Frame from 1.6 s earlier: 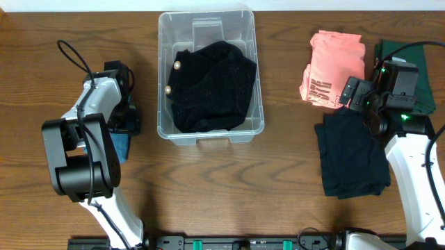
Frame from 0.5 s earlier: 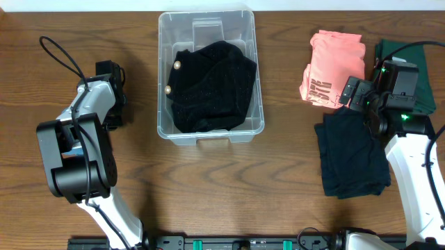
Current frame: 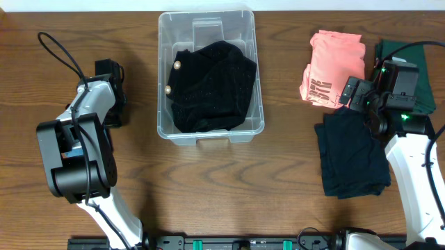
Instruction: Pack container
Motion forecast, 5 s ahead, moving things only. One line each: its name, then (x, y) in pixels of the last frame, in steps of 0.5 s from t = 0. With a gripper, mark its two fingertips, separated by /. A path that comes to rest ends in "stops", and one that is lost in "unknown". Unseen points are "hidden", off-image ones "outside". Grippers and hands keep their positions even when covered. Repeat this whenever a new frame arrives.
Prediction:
blue cloth: (89, 129) (85, 130) (88, 119) (116, 66) (144, 12) (184, 26) (189, 29) (194, 28) stops
robot's left gripper: (72, 125)/(102, 124) (76, 139)/(94, 137) (90, 141)/(91, 141) (80, 83)/(81, 83) (153, 4)/(154, 4) (191, 32)/(192, 33) outside/(200, 4) (79, 38)/(126, 32) (33, 107)/(75, 85) stops
robot's right gripper: (348, 85)/(385, 96) (348, 85)/(385, 96) (348, 85)/(385, 96) (348, 85)/(385, 96) (348, 85)/(385, 96) (348, 85)/(385, 96) (348, 85)/(385, 96) (348, 85)/(385, 96) (349, 85)/(385, 96) (342, 83)/(375, 97) (378, 111)/(405, 134)

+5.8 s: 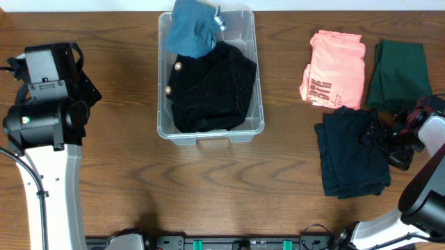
navy folded garment: (353, 153) (346, 148) (332, 143) (349, 115) (274, 88) (213, 71) (210, 84) (210, 85) (217, 88) stops
robot's right gripper: (360, 141)/(386, 161) (348, 130)/(369, 146) (349, 142)/(353, 145) (362, 96)/(362, 96) (292, 38)/(292, 38) (225, 62)/(225, 62) (223, 91)/(223, 91) (208, 87)/(219, 80) (227, 78)/(246, 71) (230, 63)/(235, 62) (227, 69)/(231, 68)

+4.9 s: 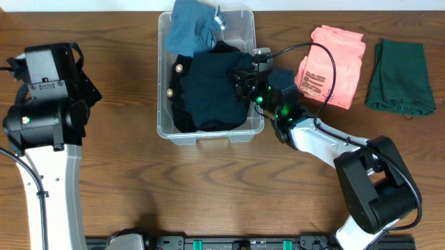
robot's right gripper: (228, 71)/(231, 70) (283, 42)/(289, 42) (403, 63)/(426, 84) (442, 88)/outside outside (414, 95)/(427, 114) (400, 109)/(412, 128) (398, 89)/(417, 114) (437, 80)/outside (427, 106)/(444, 129) (420, 103)/(435, 125)

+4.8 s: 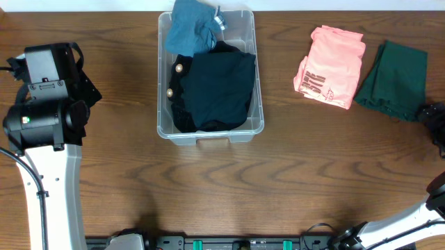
dark green garment: (395, 81) (393, 77) (392, 73) (401, 73) (388, 43) (281, 24) (214, 27) (195, 51) (192, 42) (191, 31) (197, 24)
robot's right gripper: (424, 107)/(440, 130) (403, 94)/(416, 114) (389, 94)/(393, 104) (402, 83)/(403, 85) (417, 27)/(418, 28) (282, 21)/(283, 19) (234, 20)/(235, 19) (192, 62)/(192, 61) (186, 67)/(186, 66) (204, 25)/(205, 25) outside

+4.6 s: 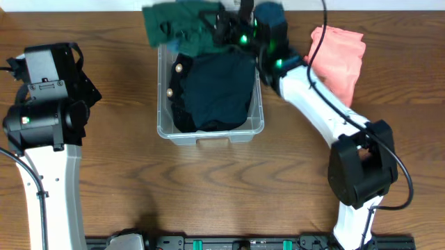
dark green garment: (191, 28) (200, 23) (203, 34) (202, 46) stops
pink printed shirt: (332, 67) (332, 67) (332, 67) (332, 67) (332, 67) (332, 67) (332, 67) (331, 66) (326, 65) (339, 49) (286, 33)
robot's right gripper: (204, 10)/(205, 10) outside (199, 67)/(200, 66) (181, 64)/(205, 48) (226, 21)/(235, 18) (315, 18)/(335, 23) (355, 62)/(377, 78) (345, 77)/(364, 92) (338, 75)/(347, 82) (341, 52)/(341, 52) outside

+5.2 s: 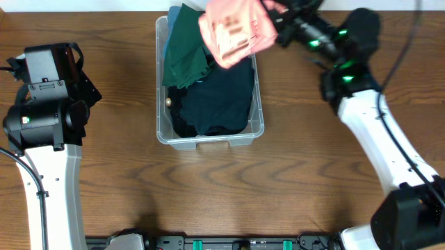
pink printed shirt: (238, 29) (199, 46) (185, 60) (196, 66) (199, 60) (201, 58) (198, 62) (195, 64) (202, 60) stops
robot's right gripper: outside (193, 27)/(193, 27) (189, 33)/(189, 33) (205, 32)/(205, 32) (207, 34)/(223, 32) (239, 5)/outside (196, 45)/(197, 44) (197, 56)/(199, 54) (259, 11)/(294, 0) (364, 26)/(405, 31) (387, 38)/(439, 39)

